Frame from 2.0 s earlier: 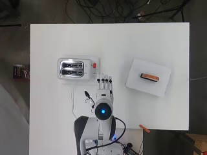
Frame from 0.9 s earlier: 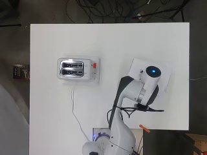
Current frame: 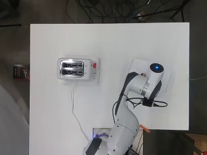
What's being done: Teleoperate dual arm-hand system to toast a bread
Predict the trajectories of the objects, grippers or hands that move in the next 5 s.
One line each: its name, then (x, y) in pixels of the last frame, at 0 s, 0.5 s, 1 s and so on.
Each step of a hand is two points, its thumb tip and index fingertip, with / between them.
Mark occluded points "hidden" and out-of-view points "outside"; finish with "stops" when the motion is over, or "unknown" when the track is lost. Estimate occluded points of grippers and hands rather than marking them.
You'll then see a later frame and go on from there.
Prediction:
slice of bread with brown crust: (150, 77) (150, 77) (150, 77) hidden (137, 69) (107, 68) (76, 67) hidden hidden hidden hidden
five-fingered robot hand: (146, 83)/(148, 75) (162, 90)/(167, 85) (156, 85)/(161, 79) (151, 81)/(154, 76) (141, 76)/(145, 71) (108, 72)/(112, 67) (77, 70)/(80, 64) (75, 68)/(78, 62) (74, 66)/(76, 60) (74, 67)/(77, 60) (74, 68)/(78, 60)

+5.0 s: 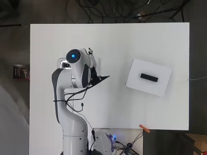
five-fingered robot hand: (74, 68)/(78, 60) (69, 68)/(72, 61) (69, 68)/(72, 62) (69, 68)/(72, 62) (69, 68)/(72, 61) (72, 69)/(75, 57) (74, 69)/(79, 53) (82, 68)/(89, 56) (90, 66)/(99, 59) (94, 65)/(104, 60) (93, 66)/(104, 60)

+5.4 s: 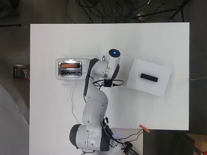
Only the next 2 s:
five-fingered robot hand: (93, 66)/(103, 60) (96, 67)/(107, 62) (92, 68)/(103, 60) (86, 70)/(97, 58) (81, 72)/(92, 56)

